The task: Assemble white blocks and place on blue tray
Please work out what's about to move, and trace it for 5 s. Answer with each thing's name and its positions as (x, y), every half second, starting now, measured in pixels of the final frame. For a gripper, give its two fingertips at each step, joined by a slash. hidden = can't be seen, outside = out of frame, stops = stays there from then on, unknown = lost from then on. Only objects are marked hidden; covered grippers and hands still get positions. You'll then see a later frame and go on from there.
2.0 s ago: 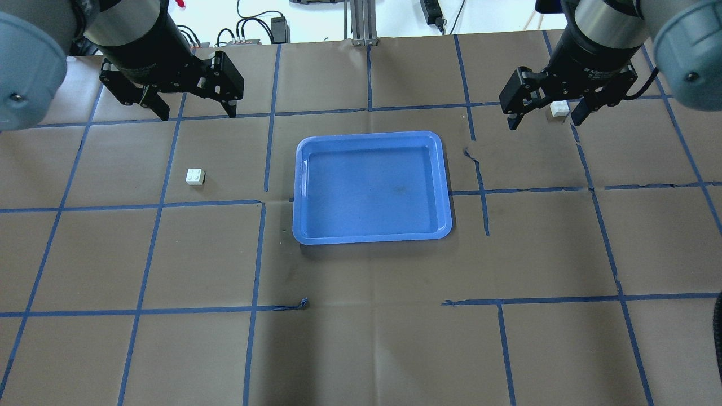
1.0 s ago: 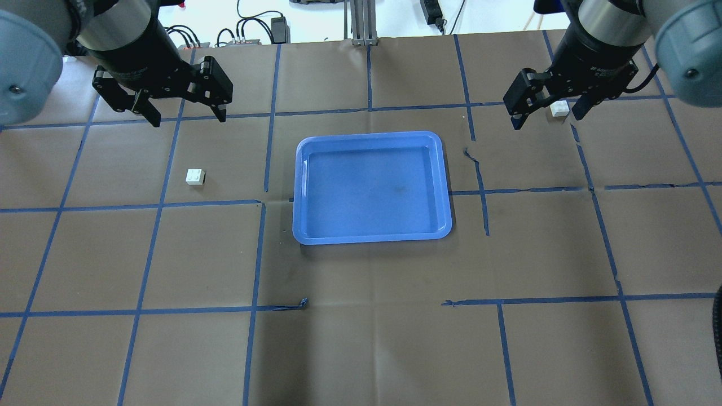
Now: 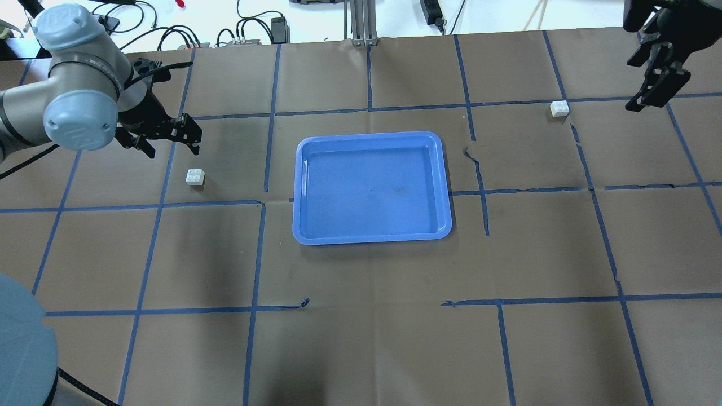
small white block: (195, 177) (195, 177) (195, 177) (195, 177) (201, 168) hidden hidden hidden hidden hidden (360, 196)
robot's left gripper: (155, 154)/(196, 150) (175, 161)/(210, 165) (181, 169)/(213, 174) (186, 174)/(210, 177) (194, 166)/(206, 170) (250, 145)/(258, 156) (330, 153)/(333, 166) (354, 181)/(355, 194) (359, 189)/(360, 202) (360, 181)/(363, 207) (350, 163)/(353, 200)
robot's right gripper: (631, 106)/(633, 65) (646, 46)/(631, 8) (630, 58)/(612, 24) (599, 83)/(587, 50) (577, 99)/(569, 68) (572, 113)/(564, 83) (571, 118)/(561, 89) (568, 121)/(559, 95) (561, 119)/(557, 105) (562, 114)/(558, 103) (567, 101)/(564, 89)

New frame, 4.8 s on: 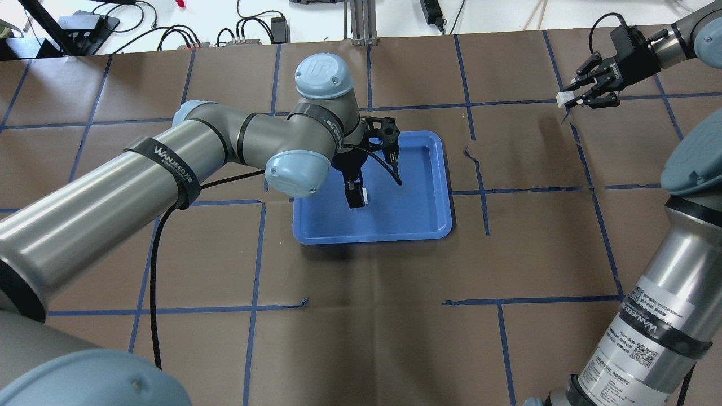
small white block: (565, 99) (545, 99) (491, 109) (429, 136) (395, 167) (385, 185) (381, 192) (378, 194) (375, 194) stops
robot's left gripper: (356, 169)/(359, 204) (320, 148)/(325, 188) (277, 148)/(286, 191) (239, 138)/(280, 169) (188, 120)/(246, 128) (168, 133)/(229, 133) (164, 145)/(226, 144) stops
robot's right gripper: (566, 106)/(563, 94) (554, 103)/(550, 91) (492, 114)/(488, 102) (432, 142)/(429, 129) (387, 177)/(388, 163) (383, 195)/(385, 182) (378, 200)/(380, 186) (376, 202)/(377, 189) (372, 200)/(374, 187) stops

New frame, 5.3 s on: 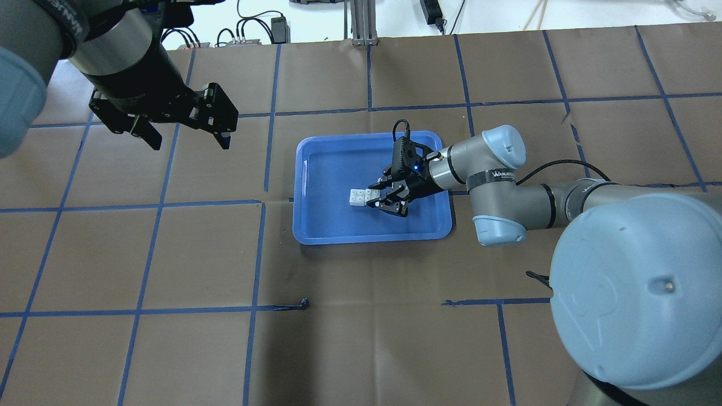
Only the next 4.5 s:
robot's left gripper: (163, 145)/(225, 144) (163, 145)/(225, 144) (163, 145)/(225, 143) (163, 144)/(225, 143) (163, 144)/(225, 142) (163, 144)/(225, 142) (163, 144)/(225, 142) (158, 139)/(219, 135) (151, 140)/(212, 135) (147, 141)/(208, 137)
robot's right gripper: (370, 204)/(372, 191) (370, 205)/(372, 192) (370, 205)/(371, 191) (370, 206)/(372, 190) (370, 207)/(372, 188) (375, 191)/(384, 160) (399, 163)/(416, 136) (444, 126)/(479, 109) (495, 101)/(550, 96) (504, 110)/(565, 111)

